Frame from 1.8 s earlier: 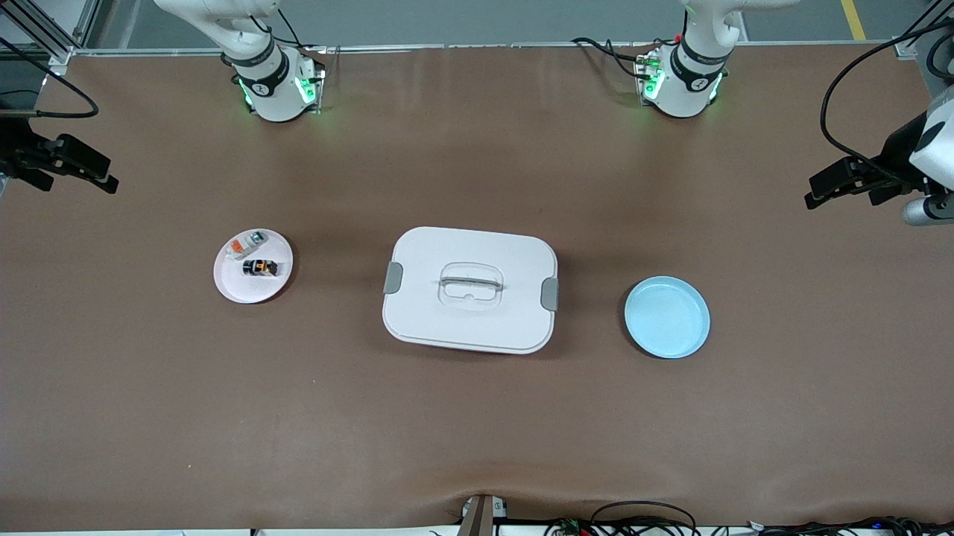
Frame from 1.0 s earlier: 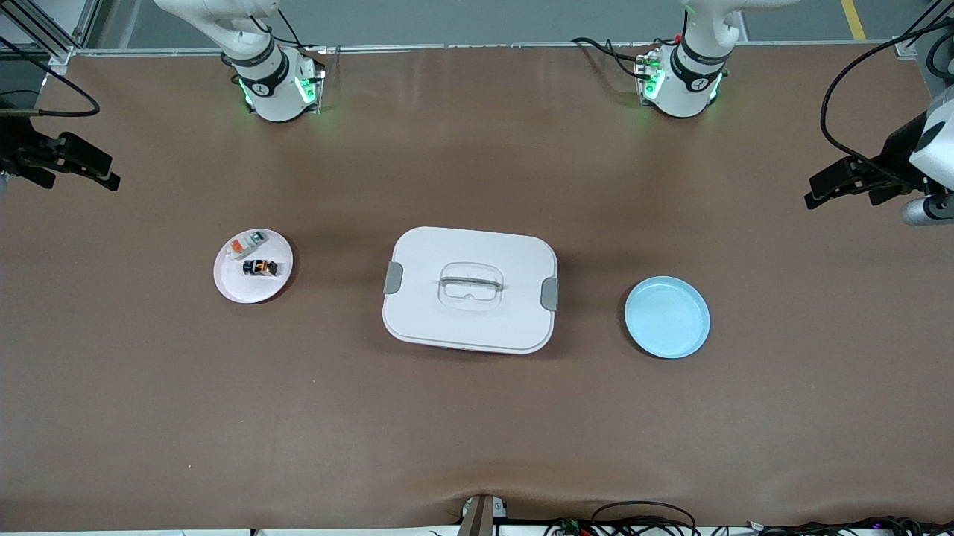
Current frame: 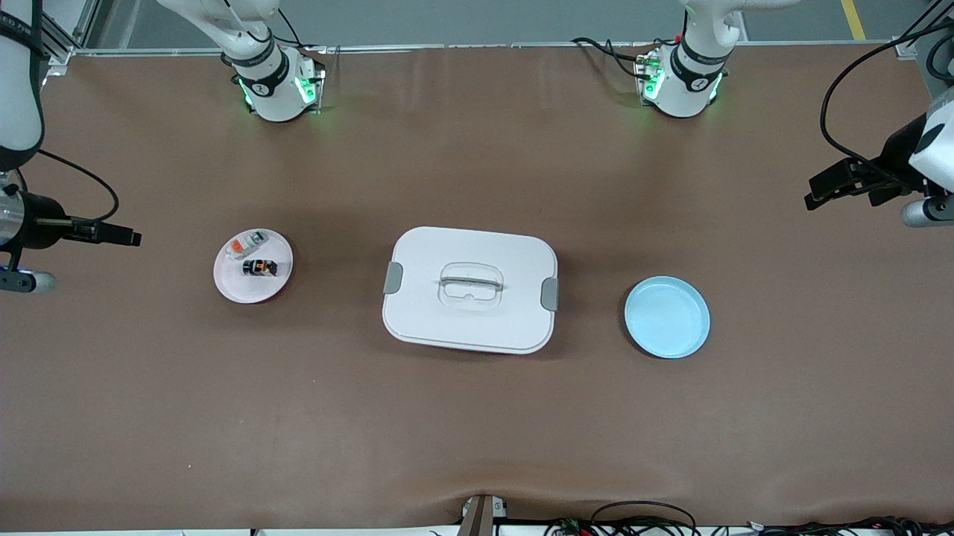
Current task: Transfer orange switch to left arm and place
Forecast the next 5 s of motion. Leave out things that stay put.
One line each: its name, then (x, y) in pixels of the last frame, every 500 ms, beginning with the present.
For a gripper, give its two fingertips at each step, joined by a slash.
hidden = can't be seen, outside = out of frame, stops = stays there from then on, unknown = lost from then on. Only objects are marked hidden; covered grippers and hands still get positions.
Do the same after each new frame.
robot's right gripper: (89, 233)/(137, 239) (117, 252)/(163, 258) (187, 260)/(227, 264) (209, 258)/(247, 262) (234, 262)/(272, 263) (240, 267)/(277, 266) (234, 267)/(272, 266) (232, 267)/(269, 267) (234, 267)/(271, 268) (239, 268)/(270, 268) (242, 267)/(269, 268)

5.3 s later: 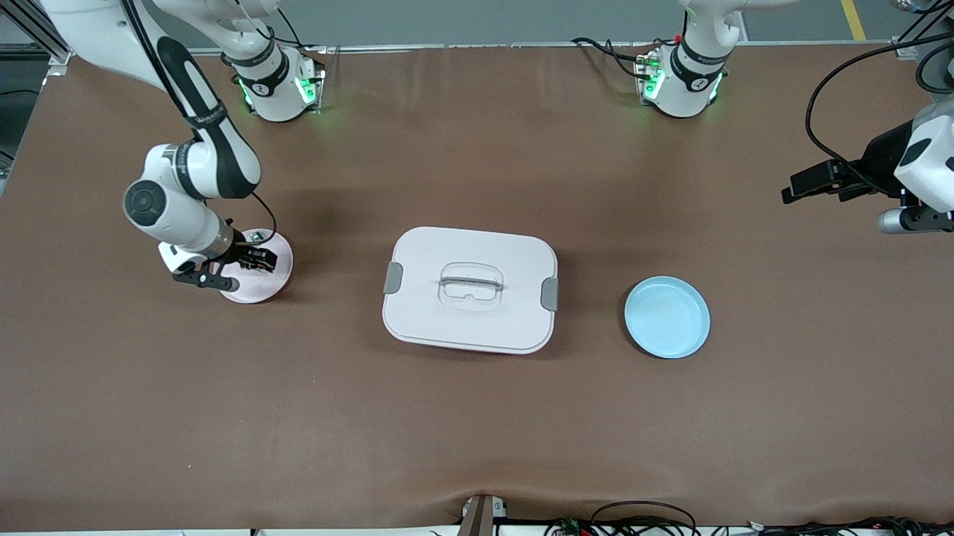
orange and black switch: (262, 265) (265, 262) (325, 261) (393, 275) (450, 275) (479, 261) (491, 252) (496, 250) (500, 253) (508, 253) (517, 250)
robot's left gripper: (786, 198)/(837, 196) (762, 198)/(799, 199) (696, 201)/(721, 206) (595, 187)/(630, 202) (525, 177)/(562, 195) (500, 197)/(535, 214) (500, 221)/(534, 235) (499, 227)/(532, 240) (500, 235)/(533, 247) stops
robot's right gripper: (244, 260)/(270, 265) (249, 249)/(273, 263) (316, 241)/(335, 264) (397, 249)/(410, 281) (455, 249)/(462, 286) (484, 230)/(491, 268) (495, 221)/(501, 258) (499, 221)/(504, 260) (503, 223)/(507, 263) (519, 224)/(522, 264) (519, 224)/(523, 264)

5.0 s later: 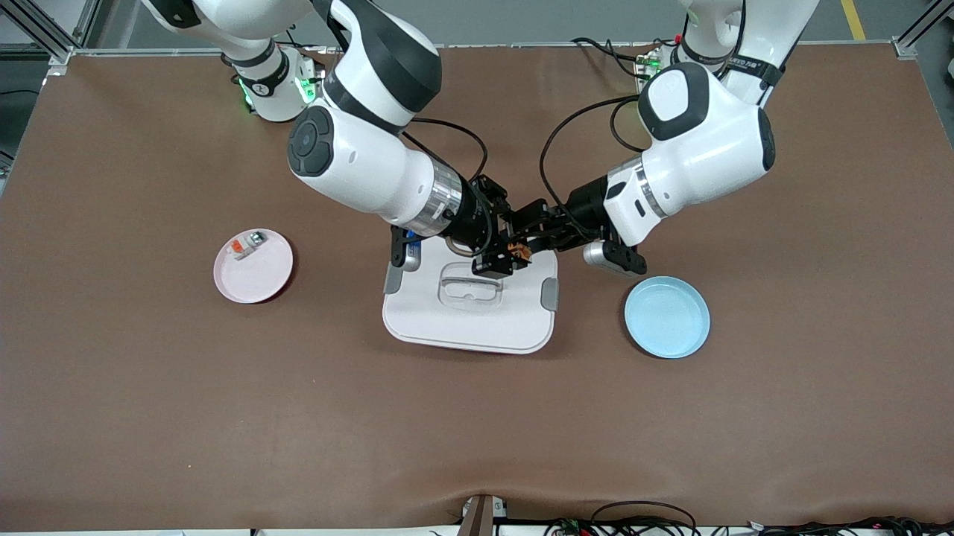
orange and black switch: (517, 250) (518, 252) (518, 254) (543, 248) (615, 228) (686, 209) (728, 214) (737, 232) (718, 253) (704, 272) (690, 288)
robot's left gripper: (499, 240)/(523, 249) (501, 245)/(516, 250) (502, 245)/(517, 250) (515, 246)/(532, 253) (585, 229)/(603, 236) (671, 198)/(691, 201) (706, 203)/(729, 201) (728, 230)/(746, 219) (710, 260)/(719, 243) (708, 281)/(710, 263) (687, 297)/(686, 280)
robot's right gripper: (520, 224)/(523, 264) (523, 228)/(524, 268) (523, 219)/(525, 272) (470, 211)/(487, 260) (362, 197)/(401, 232) (244, 211)/(297, 213) (162, 218)/(218, 212) (137, 211)/(192, 208) (123, 201)/(178, 200) (95, 202)/(150, 204) (78, 201)/(136, 203)

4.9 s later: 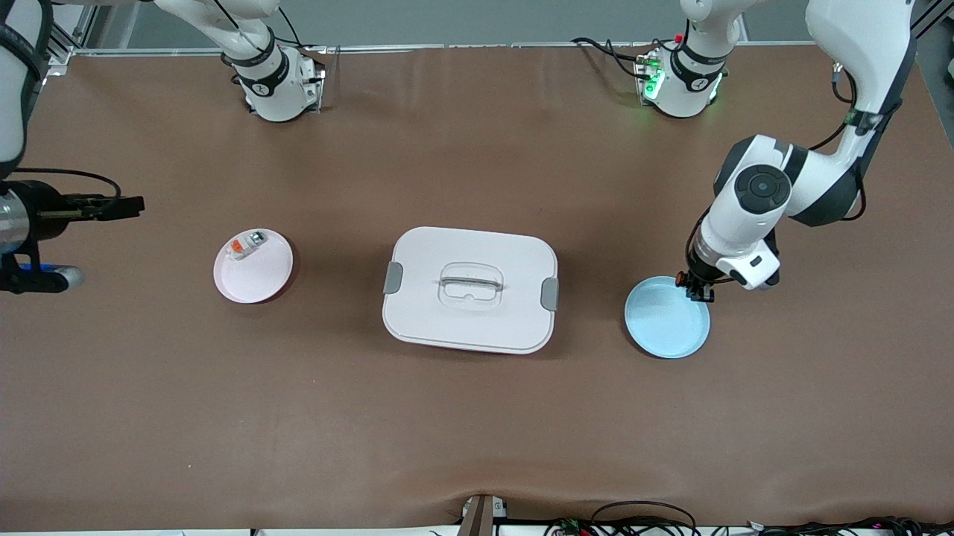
orange and black switch: (693, 286) (678, 296) (675, 304) stops
robot's left gripper: (692, 295)/(692, 277) (675, 305)/(675, 288) (672, 313)/(672, 297) (671, 315)/(670, 298) (669, 314)/(669, 298) (669, 315)/(669, 298) (672, 322)/(672, 293) (682, 339)/(681, 302) (686, 342)/(684, 304) (687, 343)/(686, 304) (690, 331)/(700, 293)
robot's right gripper: (84, 200)/(141, 202) (74, 203)/(133, 205) (59, 204)/(119, 206) (66, 206)/(125, 208) (80, 192)/(137, 193) (97, 192)/(154, 191) (94, 198)/(151, 197) (84, 198)/(142, 198) (67, 197)/(129, 197) (55, 196)/(118, 195) (51, 195)/(112, 194)

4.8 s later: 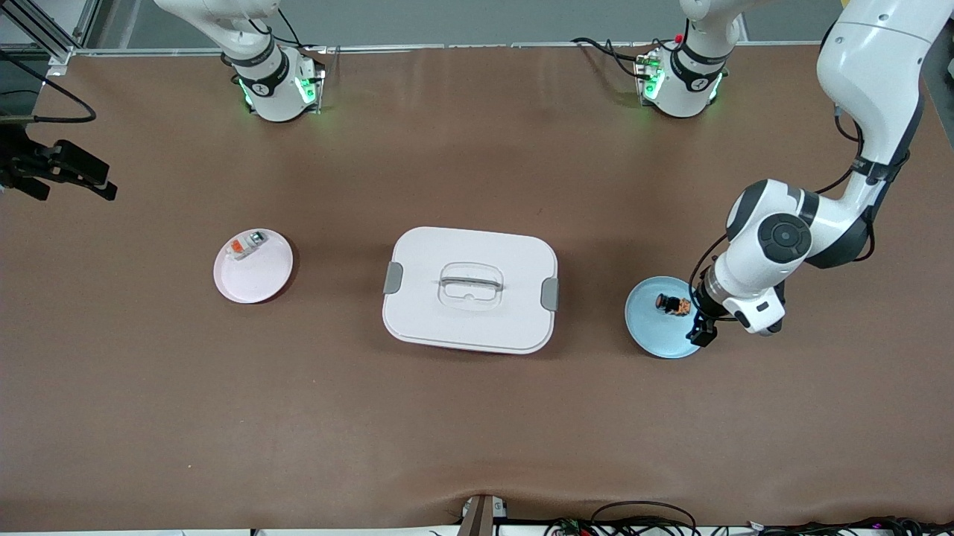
robot's left gripper: (691, 337)/(696, 298) (697, 317)/(718, 285) (698, 293)/(735, 276) (718, 275)/(763, 274) (745, 262)/(794, 259) (767, 253)/(820, 249) (783, 251)/(838, 245) (783, 250)/(838, 245) (781, 250)/(835, 245) (786, 251)/(841, 246) (810, 220)/(870, 214)

